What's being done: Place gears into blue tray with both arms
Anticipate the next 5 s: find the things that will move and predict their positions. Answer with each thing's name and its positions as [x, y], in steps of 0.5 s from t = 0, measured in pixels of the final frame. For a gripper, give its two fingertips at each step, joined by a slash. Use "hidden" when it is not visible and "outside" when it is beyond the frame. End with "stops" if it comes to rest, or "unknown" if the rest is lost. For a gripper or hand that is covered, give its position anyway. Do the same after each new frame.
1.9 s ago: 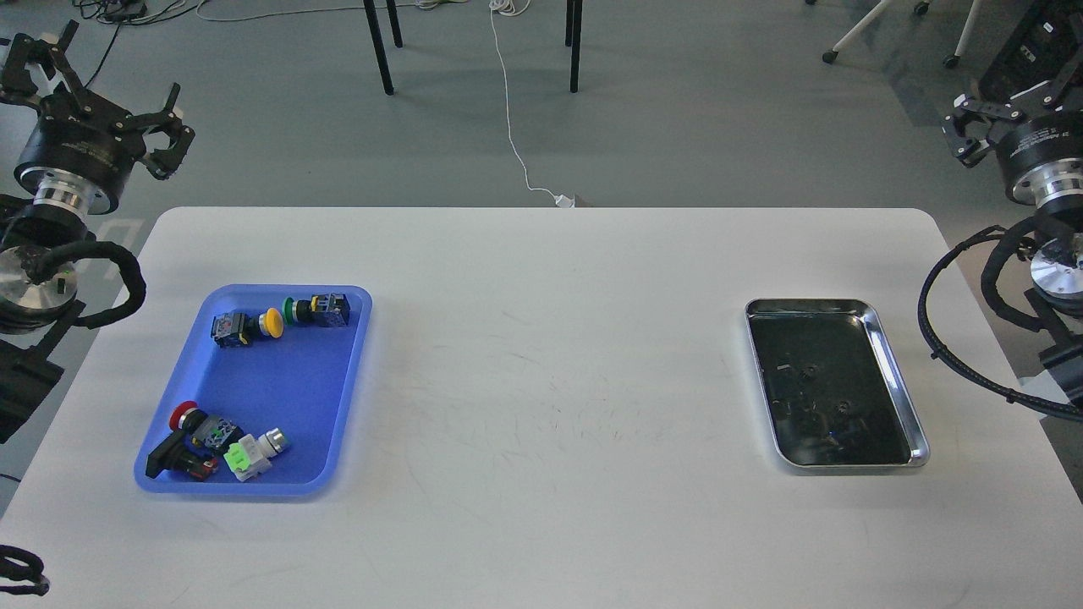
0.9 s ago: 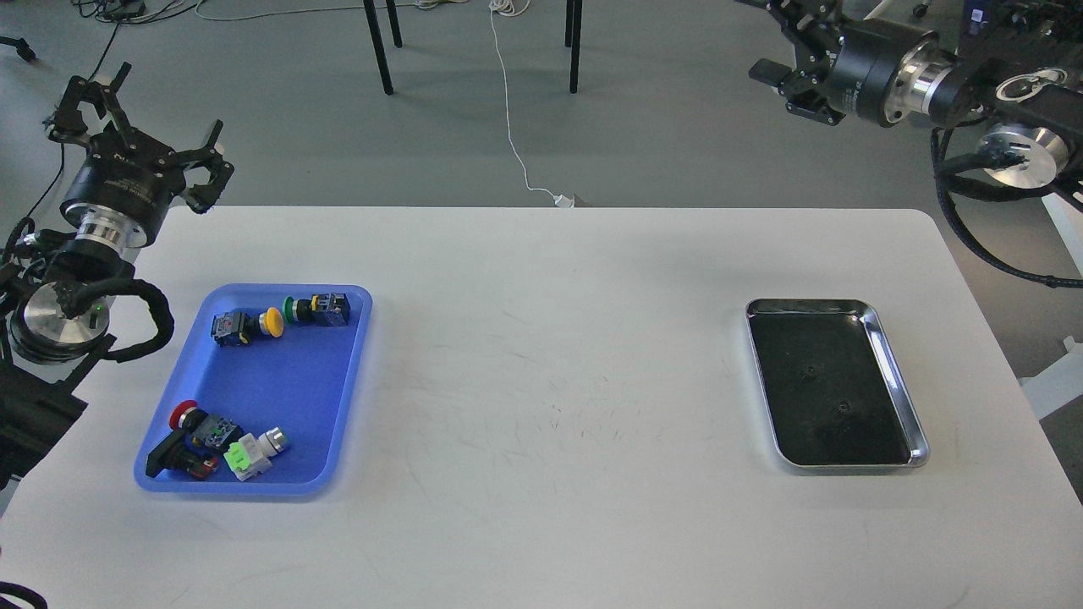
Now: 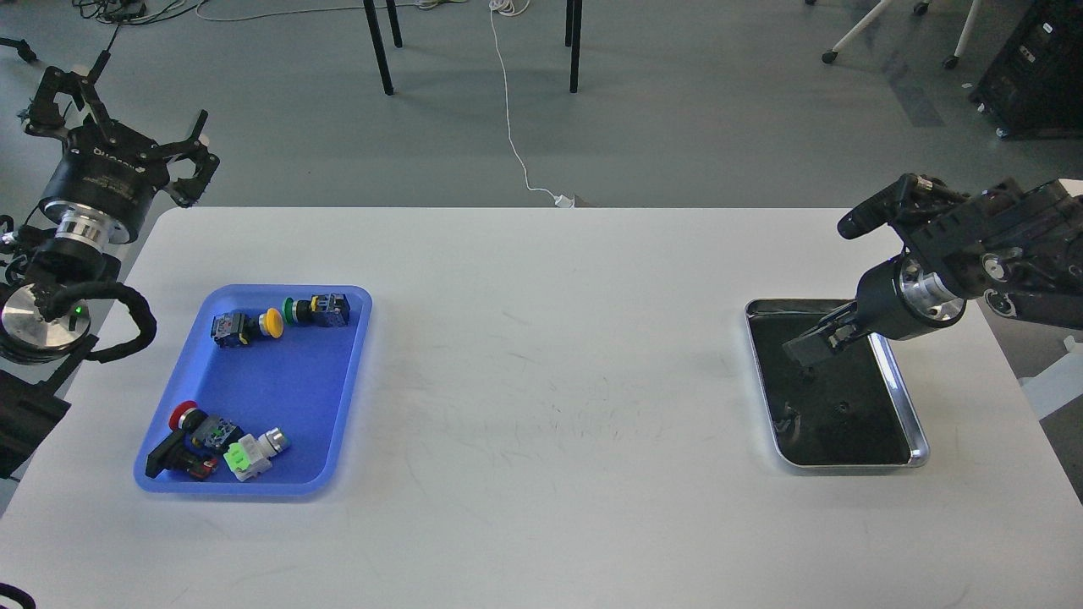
small black gear: [809, 369] [809, 369] [807, 372] [749, 378] [662, 388] [574, 397] stops
robot's left gripper: [105, 64]/[195, 113] [91, 62]/[183, 112] [88, 62]/[180, 112] [71, 57]/[165, 109] [68, 56]/[163, 108] [55, 52]/[150, 106] [54, 53]/[149, 107] [35, 45]/[133, 101] outside/[223, 36] [554, 181]/[513, 189] [589, 374]/[554, 325]
robot's right gripper: [790, 349]/[830, 322] [798, 376]/[832, 352] [795, 384]/[818, 369] [810, 371]/[818, 366] [684, 327]/[692, 320] [559, 398]/[567, 390] [564, 402]/[582, 387] [507, 370]/[552, 343] [642, 87]/[674, 125] [951, 50]/[904, 124] [983, 150]/[919, 212]

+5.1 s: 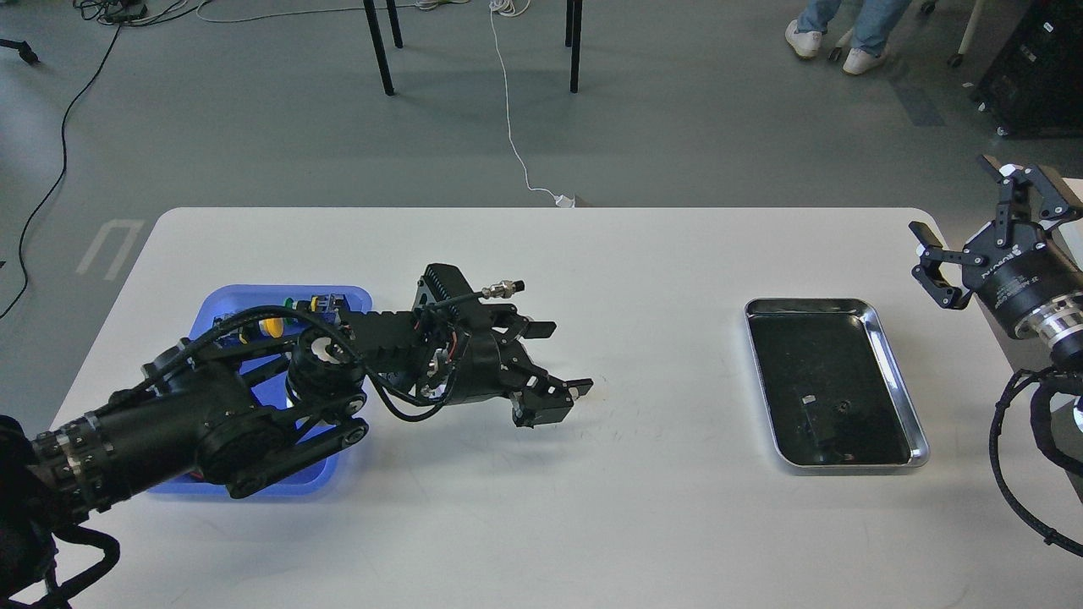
small black gear: [572, 391] [572, 391] [572, 391] [543, 382] [323, 345] [257, 376] [250, 382] stops
robot's left gripper: [590, 382]/[557, 335] [606, 399]/[583, 366] [584, 396]/[573, 382] [559, 371]/[554, 365] [321, 324]/[314, 319] [270, 380]/[242, 364] [267, 307]/[212, 294] [268, 84]/[264, 142] [227, 5]/[283, 79] [216, 26]/[283, 92] [221, 48]/[287, 112]
robot's right gripper: [982, 158]/[918, 219] [985, 158]/[919, 218] [986, 150]/[918, 210] [989, 147]/[920, 207] [991, 142]/[921, 202] [990, 136]/[920, 197] [1004, 128]/[933, 190] [1065, 45]/[992, 121] [973, 68]/[956, 137] [764, 290]/[813, 281] [839, 410]/[870, 385]

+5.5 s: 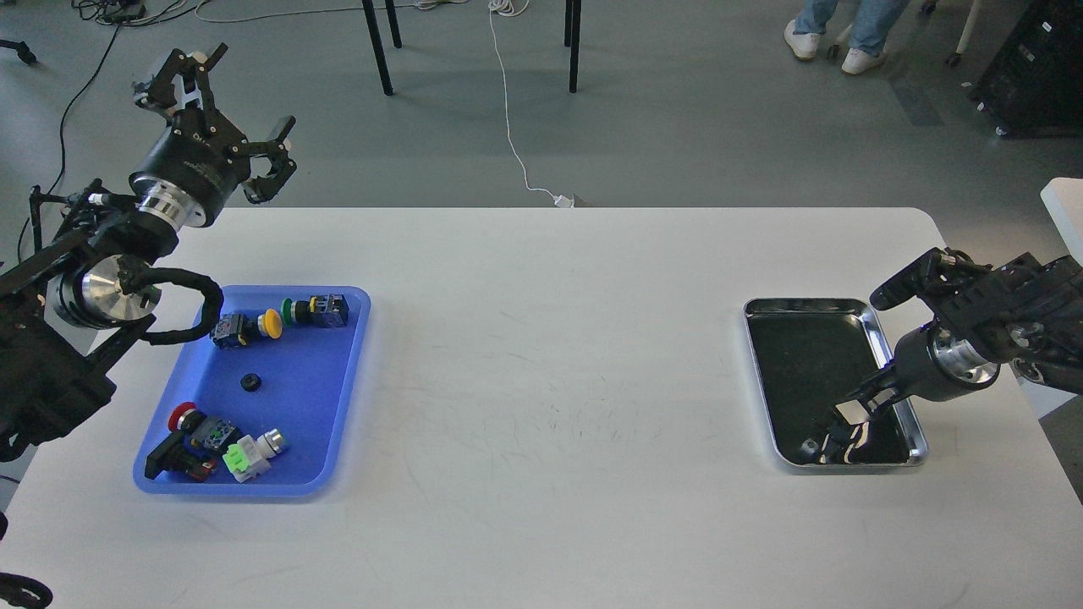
robot's left gripper: [217, 54]/[283, 118] [219, 62]/[284, 125] [209, 60]/[274, 123] [205, 59]/[271, 123] [186, 53]/[254, 118] [170, 50]/[238, 116] [168, 62]/[236, 127] [155, 46]/[224, 114] [341, 36]/[361, 112] [602, 191]/[560, 197] [634, 388]/[607, 344]
robot's right gripper: [840, 411]/[871, 386] [825, 413]/[848, 396] [832, 412]/[842, 404] [756, 343]/[766, 337] [580, 374]/[589, 368] [524, 394]/[536, 388] [528, 394]/[556, 380] [553, 225]/[600, 226] [813, 65]/[818, 122] [960, 113]/[911, 179] [957, 108]/[904, 175]

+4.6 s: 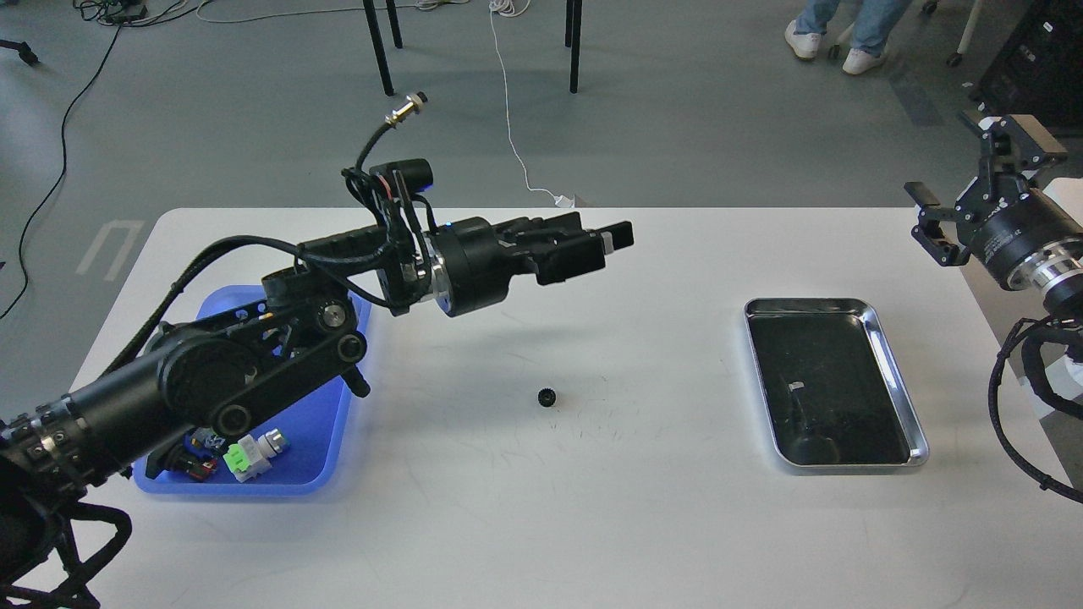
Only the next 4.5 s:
small black gear: [547, 398] hidden [547, 398] [533, 394] [413, 365] [313, 346] [304, 372] [300, 382] stops
robot's left gripper: [637, 255]/[593, 240] [617, 389]/[591, 348] [573, 414]/[553, 384] [553, 398]/[547, 390] [477, 325]/[471, 319] [323, 346]/[316, 340] [321, 376]/[289, 355] [312, 258]/[261, 252] [237, 15]/[273, 89] [234, 71]/[297, 128]
robot's right gripper: [963, 114]/[912, 179] [951, 107]/[898, 174] [946, 100]/[891, 167] [948, 98]/[893, 165] [955, 88]/[898, 155] [957, 84]/[900, 152] [958, 80]/[900, 148] [972, 57]/[909, 130] outside/[964, 46] [1025, 45]/[936, 97]

